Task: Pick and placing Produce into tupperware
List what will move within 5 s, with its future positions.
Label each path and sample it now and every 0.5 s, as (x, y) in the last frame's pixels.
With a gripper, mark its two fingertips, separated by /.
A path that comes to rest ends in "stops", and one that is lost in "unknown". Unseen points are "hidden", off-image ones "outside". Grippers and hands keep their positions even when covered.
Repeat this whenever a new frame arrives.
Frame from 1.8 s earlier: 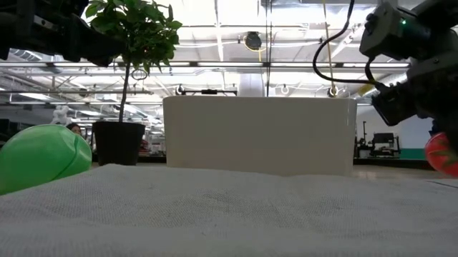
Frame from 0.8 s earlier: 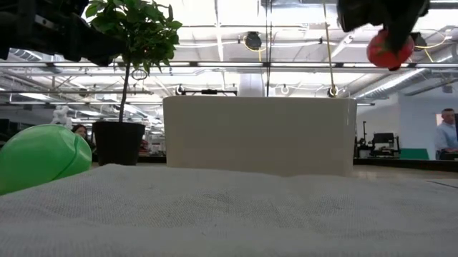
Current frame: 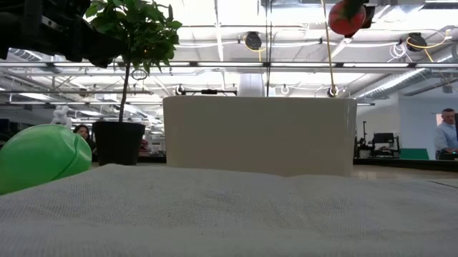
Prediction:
red tomato: (347, 17) (320, 23) (295, 28) (277, 36) (270, 58) (268, 76) (271, 100) (266, 98) hidden hidden hidden
robot's right gripper: (348, 21)/(347, 38) (330, 37)/(328, 49) (300, 31)/(295, 44) (280, 40)/(276, 51) (268, 65)/(262, 76) (272, 93)/(258, 101) (278, 122)/(259, 126) (276, 121)/(250, 119) (274, 139)/(253, 140) (286, 151)/(263, 152) (288, 151)/(262, 152)

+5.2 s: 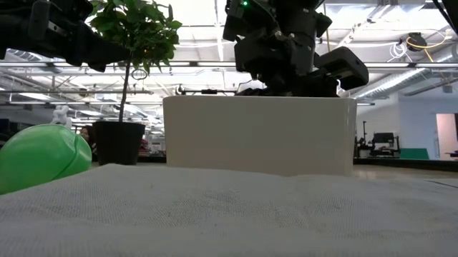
robot's right gripper: (288, 150)/(262, 152) (296, 149)/(267, 153) (297, 145)/(266, 147) (268, 109)/(250, 112) (252, 96)/(252, 96) outside outside (336, 4)/(336, 4) (329, 47)/(329, 47) (330, 56)/(330, 56) (330, 59)/(330, 59)

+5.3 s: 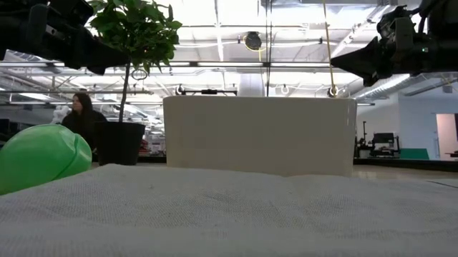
robot's left gripper: (131, 59)/(129, 58) (119, 28)/(116, 26) outside (110, 26)/(106, 23) (86, 25)/(79, 19) (110, 32)/outside (112, 52)/outside (112, 107)/(35, 56) (107, 125)/(25, 85) (99, 174)/(11, 154) (98, 193)/(3, 184)
robot's right gripper: (330, 62)/(330, 62) (330, 65)/(330, 65) (330, 65)/(330, 65) (330, 68)/(330, 68) (330, 68)/(330, 68) (331, 74)/(331, 74) stops

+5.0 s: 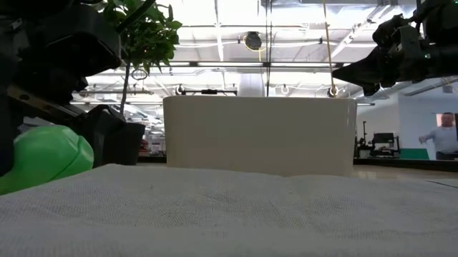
green toy cabbage: (46, 161) (45, 161) (51, 144) (82, 64) (129, 22) (162, 1) (194, 21) (250, 60) hidden hidden hidden
robot's left gripper: (98, 193)/(3, 184) (94, 191)/(16, 185) (91, 182)/(17, 175) (121, 91)/(74, 68) (167, 29)/(150, 7) (183, 6)/outside (213, 25)/(207, 13) (262, 68)/(262, 59) (270, 119)/(261, 114) (266, 140)/(255, 139) (265, 141)/(253, 140)

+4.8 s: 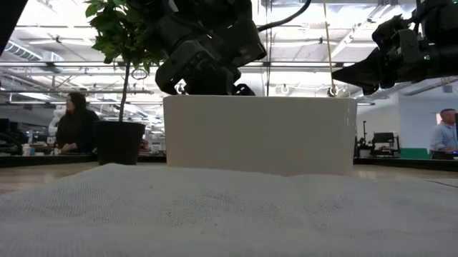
robot's left gripper: (265, 141)/(253, 140) (265, 141)/(254, 140) (265, 141)/(250, 136) (265, 113)/(251, 111) (252, 111)/(251, 111) (227, 32)/(227, 32) (186, 1)/(186, 1) (149, 25)/(149, 25) (128, 43)/(128, 43) (109, 42)/(109, 42) (111, 55)/(111, 55)
robot's right gripper: (331, 76)/(331, 76) (331, 76)/(331, 76) (331, 76)/(331, 76) (331, 76)/(331, 76) (330, 76)/(330, 76) (330, 65)/(330, 65) (336, 52)/(336, 52) (340, 48)/(340, 48) (341, 49)/(341, 49) (347, 46)/(347, 46) (346, 56)/(346, 56)

